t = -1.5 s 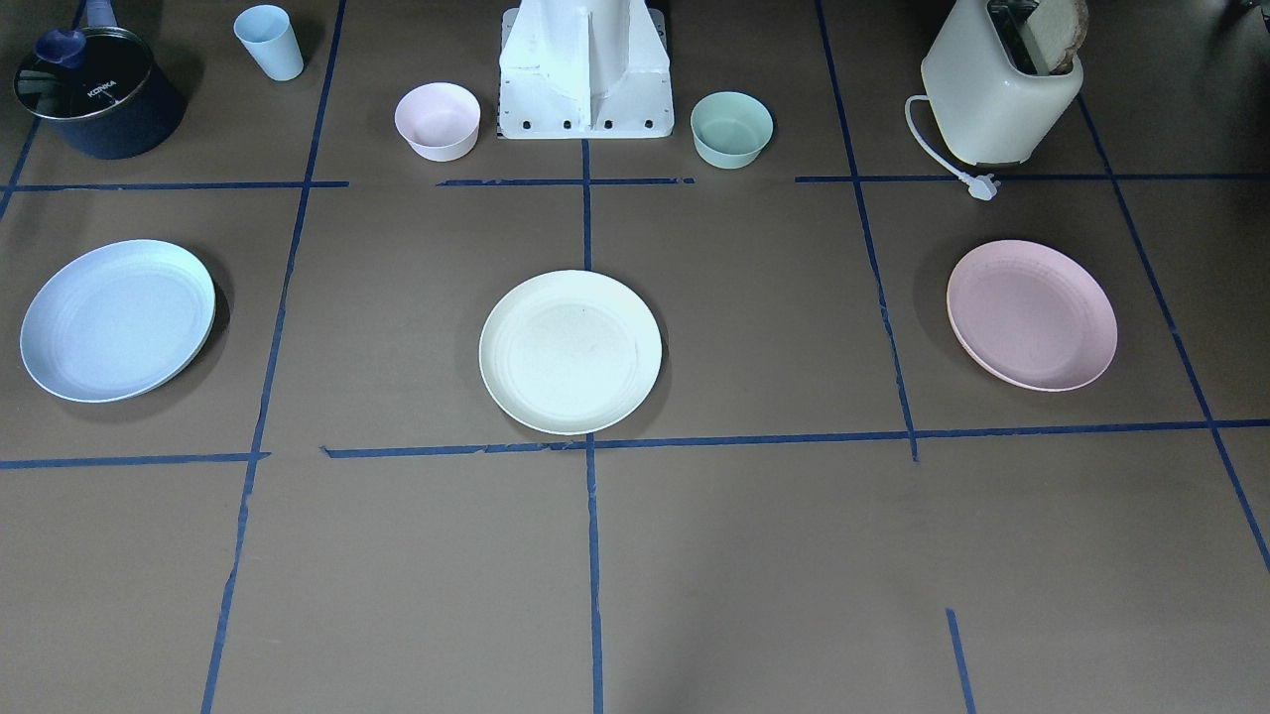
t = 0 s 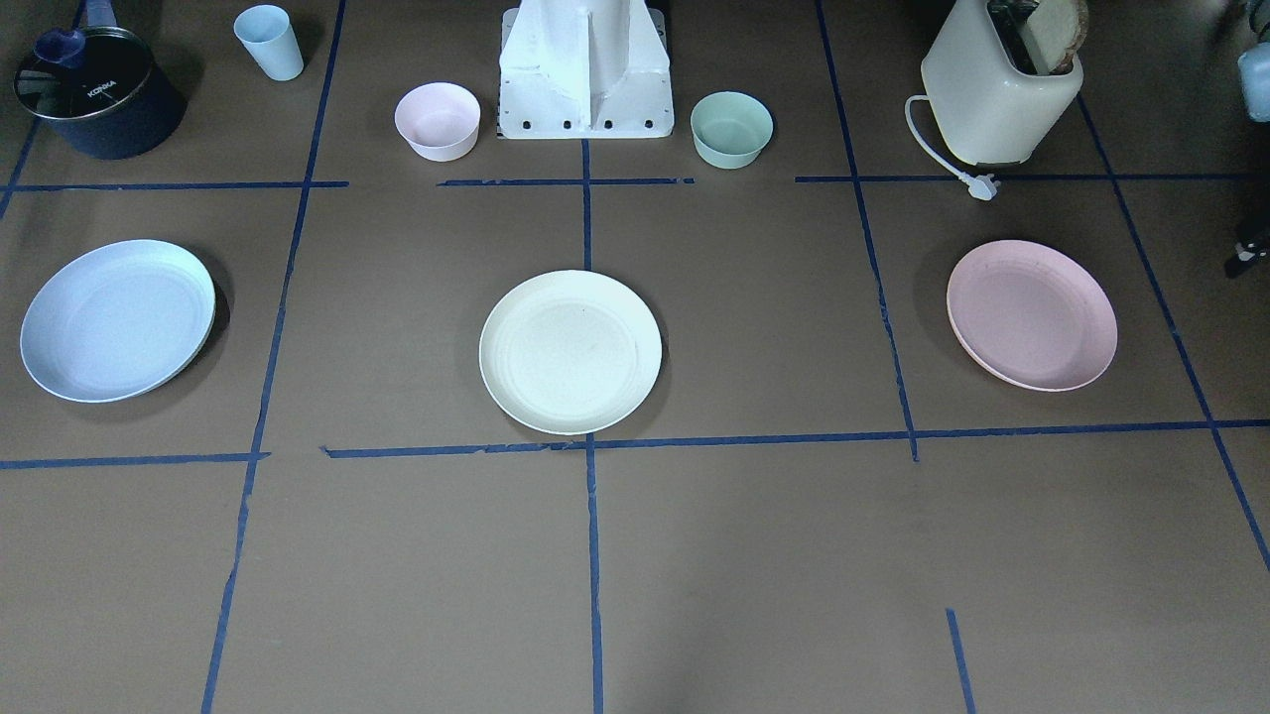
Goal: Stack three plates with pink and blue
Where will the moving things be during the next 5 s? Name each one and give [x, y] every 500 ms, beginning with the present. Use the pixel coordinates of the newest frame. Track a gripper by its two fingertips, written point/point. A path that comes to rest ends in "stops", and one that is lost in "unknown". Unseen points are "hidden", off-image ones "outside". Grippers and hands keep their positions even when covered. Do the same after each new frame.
pink plate: [1032, 315] [1032, 315] [1032, 315] [1031, 315] [1028, 315] [941, 328] [832, 344] [737, 351] [651, 350] [569, 349] [569, 349]
right gripper: [1228, 272]/[1236, 264] [1174, 289]/[1187, 283] [1119, 307]/[1137, 302] [1078, 320]/[1098, 317] [1091, 314]/[1099, 317] [1013, 321]/[1019, 324] [914, 329]/[920, 333] [833, 336]/[839, 336] [767, 342]/[772, 335] [720, 346]/[724, 332] [1015, 326]/[1022, 315]

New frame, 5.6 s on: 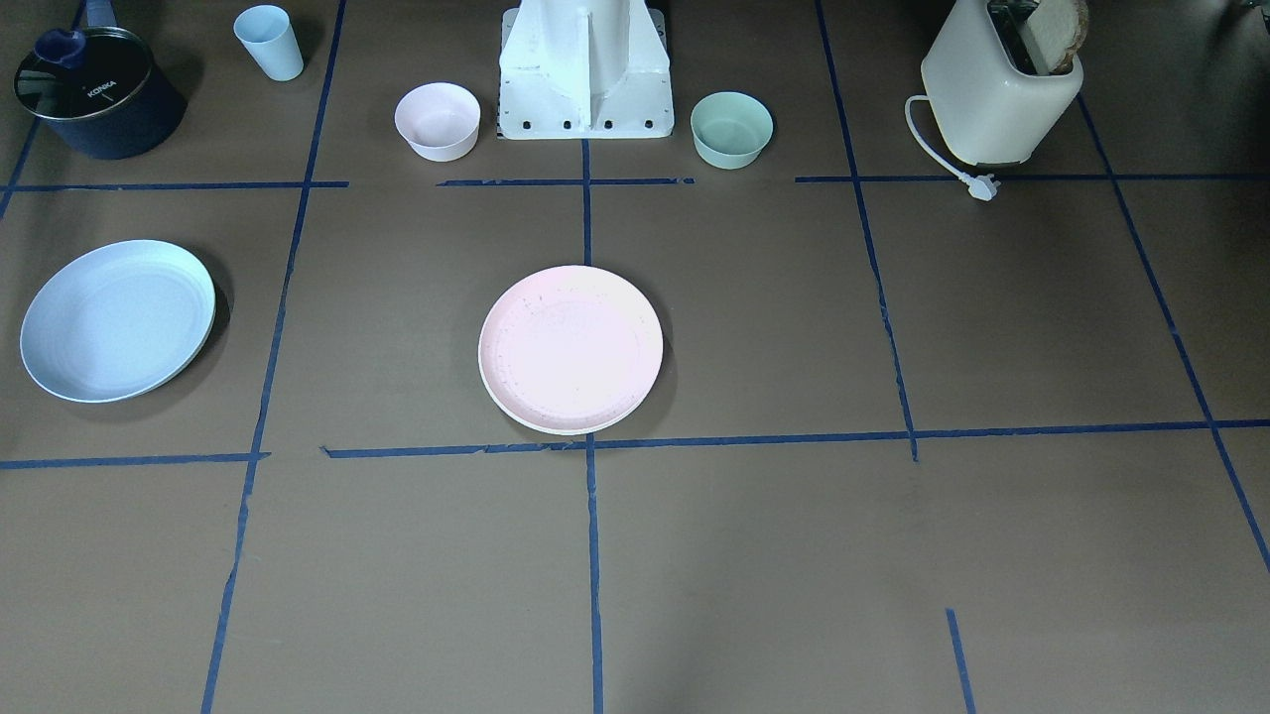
light blue plate: [117, 319] [117, 319] [122, 322] [136, 329] [204, 331] [315, 328] [464, 317] [569, 313] [569, 325] [569, 337] [569, 347]
left gripper: outside outside [36, 328]/[29, 334] [50, 326]/[44, 332] [117, 323]/[111, 330] [225, 318]/[220, 326] [373, 305]/[371, 313] [456, 307]/[456, 313] [381, 347]/[381, 344] [305, 387]/[305, 376] [246, 418]/[246, 401]

